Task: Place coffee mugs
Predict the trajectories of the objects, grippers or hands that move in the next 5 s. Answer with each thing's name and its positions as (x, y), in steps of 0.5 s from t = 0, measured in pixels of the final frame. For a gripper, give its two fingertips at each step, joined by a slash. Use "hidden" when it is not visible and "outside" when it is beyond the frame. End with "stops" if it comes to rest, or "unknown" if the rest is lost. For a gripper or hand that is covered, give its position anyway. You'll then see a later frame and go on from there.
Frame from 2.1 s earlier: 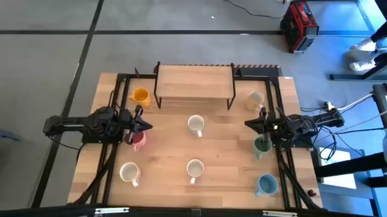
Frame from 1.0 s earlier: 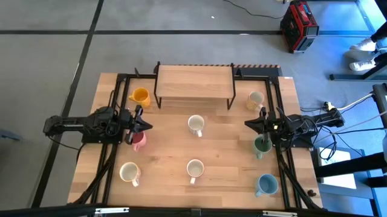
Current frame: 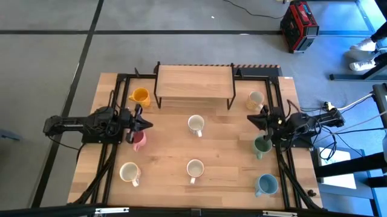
robot's left gripper: (153, 125)/(153, 125) (144, 110)/(143, 110) (146, 106)/(146, 106) (147, 107)/(147, 107) stops
robot's right gripper: (247, 118)/(247, 117) (251, 108)/(250, 108) (242, 112)/(242, 112) (220, 123)/(221, 123) (210, 139)/(213, 132) (202, 141)/(204, 132) (193, 144)/(194, 135) (190, 143)/(192, 134) (188, 139)/(188, 136) (187, 137)/(187, 137) (192, 133)/(192, 133)

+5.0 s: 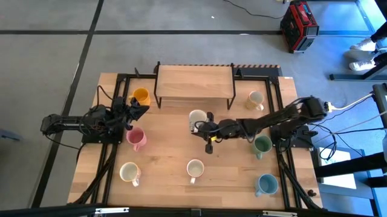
white mug with dark pattern: (198, 121) (210, 99) (219, 76) (223, 66) stops
robot's left gripper: (149, 107)/(149, 108) (148, 101)/(148, 101) (147, 98)/(147, 98) stops
robot's right gripper: (192, 133)/(192, 133) (203, 111)/(203, 111) (212, 85)/(212, 85) (217, 77)/(217, 77) (219, 76)/(219, 76) (218, 77)/(218, 77) (219, 77)/(219, 76) (221, 78)/(221, 76) (221, 78)/(222, 74) (227, 79)/(228, 74) (234, 86)/(235, 81)

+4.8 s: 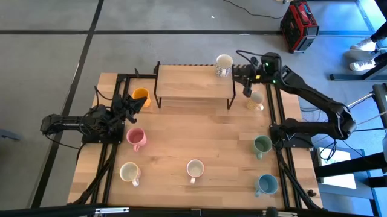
white speckled mug with reddish rim: (195, 169) (195, 169) (195, 169) (195, 169) (195, 169) (195, 169) (195, 169) (195, 167) (195, 166) (194, 163) (194, 160)
robot's left gripper: (147, 98)/(147, 98) (147, 99)/(147, 99) (149, 105)/(149, 106) (149, 110)/(149, 110) (149, 107)/(149, 108) (151, 109)/(150, 109) stops
robot's right gripper: (233, 80)/(234, 75) (231, 102)/(232, 97) (222, 125)/(222, 119) (214, 151)/(215, 146) (211, 177)/(211, 170) (203, 190)/(204, 183) (198, 190)/(199, 184) (192, 184)/(194, 179) (189, 181)/(192, 176) (187, 179)/(190, 174) (184, 174)/(187, 169)

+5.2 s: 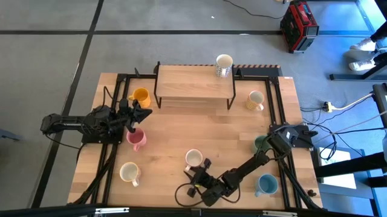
white speckled mug with reddish rim: (193, 159) (194, 159) (193, 162) (197, 152) (204, 122) (221, 98) (224, 85) stops
robot's right gripper: (184, 171)/(186, 167) (185, 170)/(185, 170) (185, 174)/(185, 174) (189, 164)/(189, 164) (198, 137)/(198, 137) (217, 111)/(217, 111) (220, 96)/(220, 96) stops

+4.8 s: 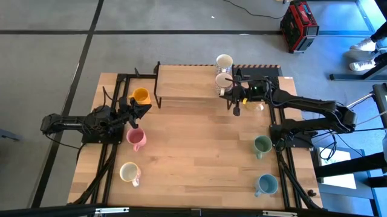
robot's left gripper: (151, 106)/(151, 106) (151, 105)/(151, 106) (151, 106)/(151, 106) (151, 105)/(151, 106) (151, 105)/(151, 106) (151, 105)/(151, 106) (150, 102)/(150, 103) (150, 101)/(149, 103) (155, 101)/(155, 104) (151, 113)/(152, 116) (141, 119)/(143, 122)
robot's right gripper: (219, 96)/(219, 96) (220, 97)/(220, 96) (220, 99)/(221, 95) (222, 99)/(222, 95) (227, 98)/(227, 94) (231, 97)/(232, 93) (238, 100)/(239, 97) (237, 108)/(237, 104) (235, 114)/(235, 110) (233, 118)/(234, 114) (231, 120)/(231, 115)

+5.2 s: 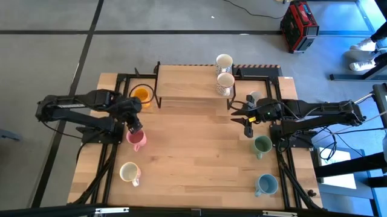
pink mug: (137, 138) (137, 138) (138, 138) (147, 137) (166, 134) (178, 136) (181, 134) (184, 133) (187, 131) (189, 132) (189, 133)
robot's left gripper: (135, 120)/(138, 125) (134, 126)/(136, 131) (138, 127)/(139, 132) (146, 130)/(146, 130) (164, 127)/(164, 127) (177, 129)/(177, 129) (182, 128)/(182, 128) (185, 126)/(185, 126) (185, 124)/(185, 124) (187, 125)/(187, 125) (187, 125)/(188, 126)
robot's right gripper: (231, 120)/(231, 115) (231, 119)/(231, 115) (231, 118)/(231, 114) (229, 121)/(229, 117) (218, 129)/(218, 125) (210, 142)/(210, 135) (200, 148)/(199, 141) (193, 151)/(192, 144) (191, 145)/(192, 140) (191, 149)/(191, 144) (189, 147)/(189, 147)

